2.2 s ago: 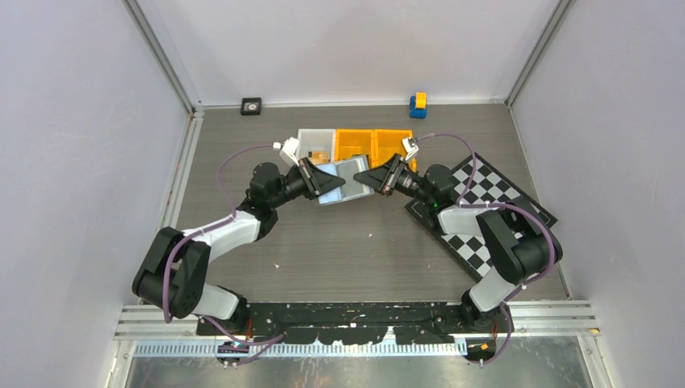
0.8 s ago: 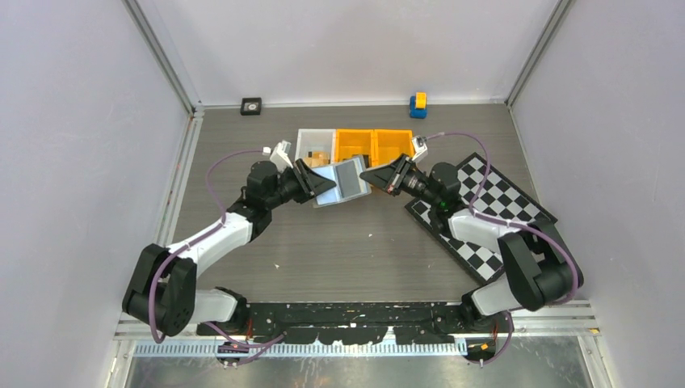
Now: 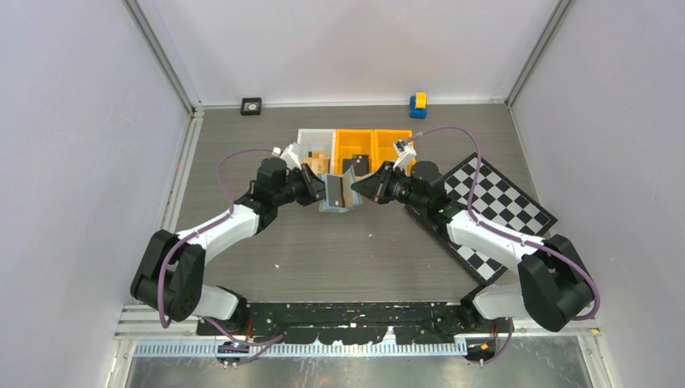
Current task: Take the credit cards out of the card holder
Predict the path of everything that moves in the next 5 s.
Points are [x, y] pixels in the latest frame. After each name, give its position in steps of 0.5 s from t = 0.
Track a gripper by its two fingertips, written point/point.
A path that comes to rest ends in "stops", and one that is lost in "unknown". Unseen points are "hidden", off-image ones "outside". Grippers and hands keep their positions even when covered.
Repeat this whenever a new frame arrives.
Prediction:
grey card holder with blue sleeves: [340, 191] [344, 186] [347, 183] [346, 182] [346, 182] [348, 181] [350, 178] stops
black credit card: [335, 191] [339, 187] [340, 184] [337, 184] [336, 184] [338, 182] [341, 179] stops
orange credit card: [349, 188] [354, 183] [357, 181] [357, 180] [356, 180] [359, 179] stops
robot's left gripper: [335, 191]/[336, 191] [326, 185]/[335, 181] [324, 185]/[333, 179] [315, 186]/[326, 176] [320, 186]/[326, 179] [325, 181]/[325, 181] [326, 187]/[333, 178] [331, 189]/[337, 177] [334, 188]/[339, 179] [334, 182]/[337, 177] [332, 175]/[332, 173]
robot's right gripper: [353, 186]/[354, 186] [368, 178]/[369, 178] [366, 178]/[367, 178] [367, 177]/[367, 178] [367, 177]/[367, 177] [369, 176]/[370, 176] stops

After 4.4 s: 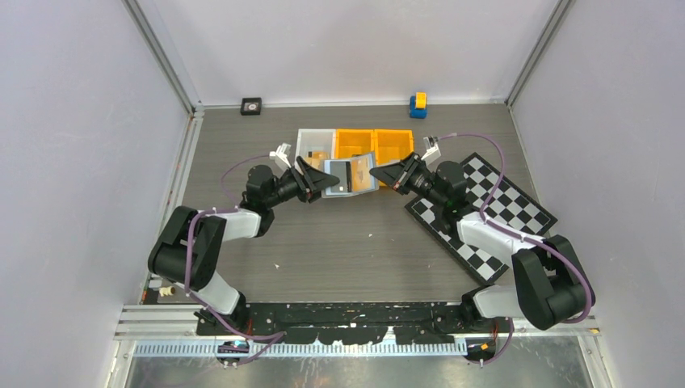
robot's left gripper: [334, 186]/[338, 178] [332, 176]/[333, 173] [332, 175]/[332, 175] [328, 176]/[328, 176] [327, 180]/[327, 179] [328, 182]/[329, 182] [329, 182]/[329, 182] [330, 181]/[330, 180] [331, 177]/[331, 177] stops
robot's right gripper: [372, 171]/[372, 171] [371, 171]/[372, 172] [371, 171]/[372, 172] [384, 167]/[392, 174] [370, 174]/[376, 177] [351, 183]/[355, 186] [351, 181]/[355, 184] [352, 176]/[355, 180] [348, 178]/[350, 181] [342, 179]/[344, 182] [344, 176]/[344, 177]

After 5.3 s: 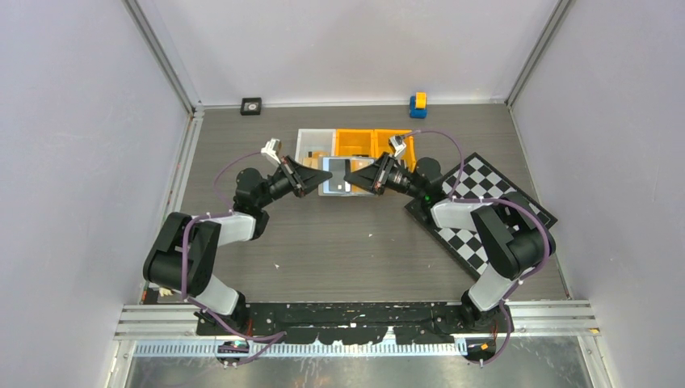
grey card holder with blue sleeves: [347, 176] [339, 173] [330, 176] [317, 177] [303, 175] [296, 175] [296, 176] [302, 176] [317, 174] [330, 173] [334, 175]
black credit card: [339, 175] [351, 169] [359, 167] [362, 164] [362, 160] [359, 159] [357, 162] stops
orange credit card: [360, 177] [352, 172] [343, 176] [329, 176] [314, 173] [307, 172] [307, 173] [314, 173] [329, 170] [343, 170] [347, 173]
robot's left gripper: [330, 173]/[330, 173] [321, 171]/[321, 170] [314, 175]/[314, 174] [300, 176]/[300, 176] [287, 178]/[287, 178] [282, 179]/[283, 179] [283, 179]/[283, 179] [285, 180]/[285, 180] [305, 174]/[305, 173] [311, 171]/[311, 171] [316, 175]/[316, 175]
robot's right gripper: [346, 177]/[346, 177] [358, 171]/[358, 171] [365, 171]/[365, 171] [373, 170]/[373, 170] [373, 165]/[373, 165] [361, 159]/[361, 159] [355, 159]/[359, 161] [362, 157]/[374, 162] [352, 186]/[369, 189] [354, 179]/[365, 182] [362, 172]/[365, 173]

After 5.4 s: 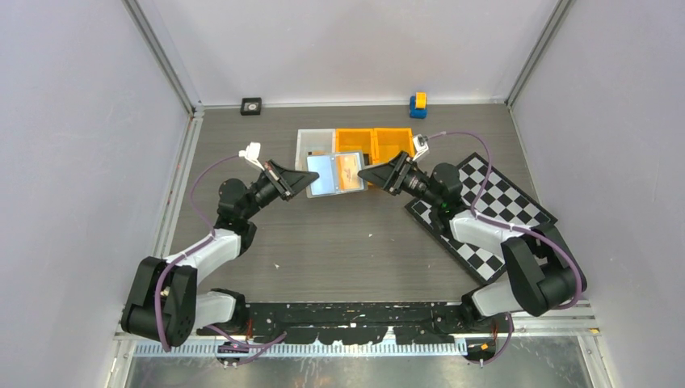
grey card holder with blue sleeves: [335, 174] [336, 173] [339, 172] [346, 180] [342, 178] [340, 180] [336, 176] [335, 177] [343, 177] [366, 171] [379, 170]
orange credit card: [348, 171] [349, 170] [350, 169] [356, 178] [352, 175] [348, 177] [346, 173] [345, 174] [342, 178] [328, 173] [319, 165]
robot's left gripper: [317, 174]/[317, 174] [317, 173]/[317, 173] [318, 173]/[319, 173] [297, 176]/[305, 169] [329, 188]/[333, 183] [337, 184]/[341, 180] [341, 179]/[342, 177] [340, 178]/[340, 178] [334, 180]/[334, 180] [325, 181]/[325, 181] [313, 161]/[313, 160]
robot's right gripper: [359, 172]/[365, 175] [360, 173]/[362, 175] [361, 171]/[361, 171] [365, 179]/[366, 180] [363, 176]/[363, 176] [356, 178]/[356, 179] [356, 175]/[356, 176] [355, 176]/[355, 177] [368, 175]/[369, 175] [387, 170]/[388, 170] [397, 174]/[398, 174]

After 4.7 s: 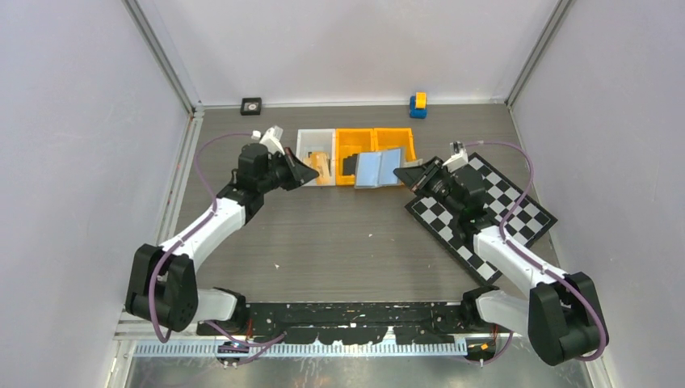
grey card holder with blue sleeves: [379, 168] [380, 172] [379, 173] [377, 172] [366, 170] [353, 171] [347, 175] [346, 179] [342, 185] [348, 195] [350, 204]
robot's left gripper: [317, 173]/[317, 172] [314, 164]/[314, 164] [316, 160]/[317, 160] [303, 165]/[319, 160] [322, 196]/[340, 188] [337, 182]/[344, 177] [334, 180]/[338, 177] [333, 179]/[334, 179] [340, 182]/[340, 182] [318, 191]/[334, 184] [302, 193]/[317, 182]
robot's right gripper: [396, 170]/[397, 171] [397, 174]/[398, 174] [395, 175]/[396, 175] [394, 175]/[395, 175] [383, 169]/[384, 169] [372, 173]/[372, 173] [367, 178]/[367, 178] [362, 180]/[363, 180] [350, 182]/[350, 182] [366, 190]/[367, 190] [352, 207]/[365, 205]

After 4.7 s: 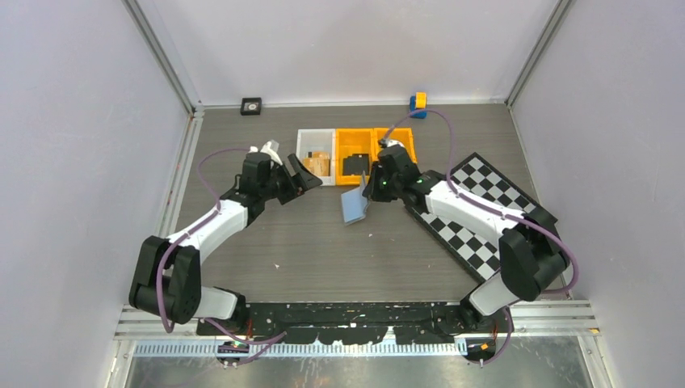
grey card holder with blue sleeves: [354, 201] [347, 206] [344, 208] [343, 207] stops
robot's left gripper: [304, 191]/[321, 181] [302, 192]/[317, 182] [302, 191]/[316, 181] [302, 190]/[316, 180] [305, 189]/[316, 182] [306, 189]/[317, 182] [275, 184]/[300, 178] [242, 196]/[273, 194] [239, 196]/[270, 195] stops
robot's right gripper: [365, 194]/[367, 194] [344, 220]/[359, 216] [339, 217]/[360, 210] [330, 214]/[350, 206] [323, 216]/[342, 209] [340, 203]/[359, 198] [392, 178]/[423, 178] [439, 190]/[468, 194] [445, 191]/[472, 195] [455, 181]/[483, 190] [455, 183]/[483, 192]

